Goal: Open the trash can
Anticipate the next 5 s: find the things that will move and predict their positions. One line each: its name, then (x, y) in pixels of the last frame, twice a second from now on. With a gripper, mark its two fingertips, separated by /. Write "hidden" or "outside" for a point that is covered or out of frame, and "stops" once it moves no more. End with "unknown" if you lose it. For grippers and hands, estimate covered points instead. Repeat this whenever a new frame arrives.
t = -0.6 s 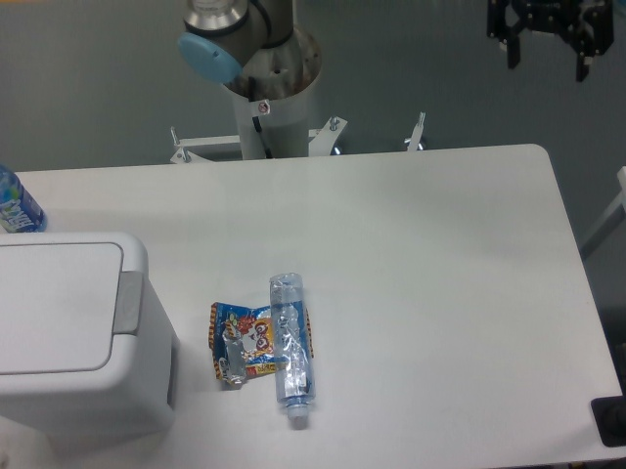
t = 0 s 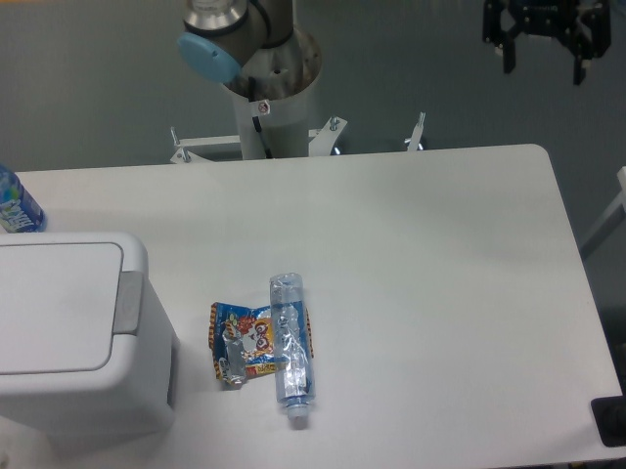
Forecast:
white trash can lid: (53, 308) (53, 308) (53, 308) (53, 308) (53, 308) (53, 308) (53, 308) (53, 308) (53, 308) (53, 308) (27, 291)
gripper: (565, 102)/(501, 92) (526, 134)/(455, 134) (422, 218)/(349, 225) (328, 292)/(252, 302) (284, 308)/(206, 316) (232, 323)/(153, 328) (217, 325)/(139, 330) (208, 324)/(129, 330) stops

